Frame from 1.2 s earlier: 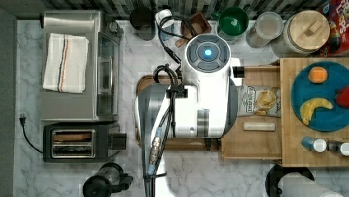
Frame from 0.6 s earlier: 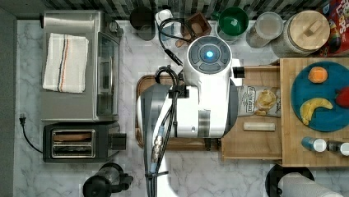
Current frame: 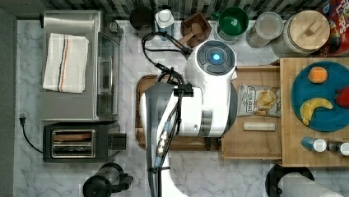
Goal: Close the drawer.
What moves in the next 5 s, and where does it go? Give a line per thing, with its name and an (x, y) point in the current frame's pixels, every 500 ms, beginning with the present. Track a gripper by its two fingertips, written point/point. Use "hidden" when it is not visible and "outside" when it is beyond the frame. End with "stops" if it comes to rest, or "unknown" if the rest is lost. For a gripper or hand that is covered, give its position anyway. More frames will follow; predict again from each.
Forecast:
wooden drawer with black handle: (251, 113) (251, 113) (251, 113) (252, 113) (254, 113) (258, 113) (269, 113) (289, 113) (298, 113) stops
bag of potato chips: (259, 101) (259, 101) (259, 101) (260, 101) (262, 101) (265, 101) (275, 101) hidden hidden hidden hidden
cream-colored stick: (259, 126) (259, 126) (259, 126) (260, 126) (262, 126) (265, 126) (275, 126) hidden hidden hidden hidden
gripper: (202, 97)/(178, 88) (191, 98)/(166, 94) (173, 102)/(164, 102) (177, 106)/(173, 106) (196, 107)/(191, 108) (214, 105)/(210, 106) (225, 105)/(221, 106) (246, 106)/(241, 107) (266, 106)/(262, 107) stops

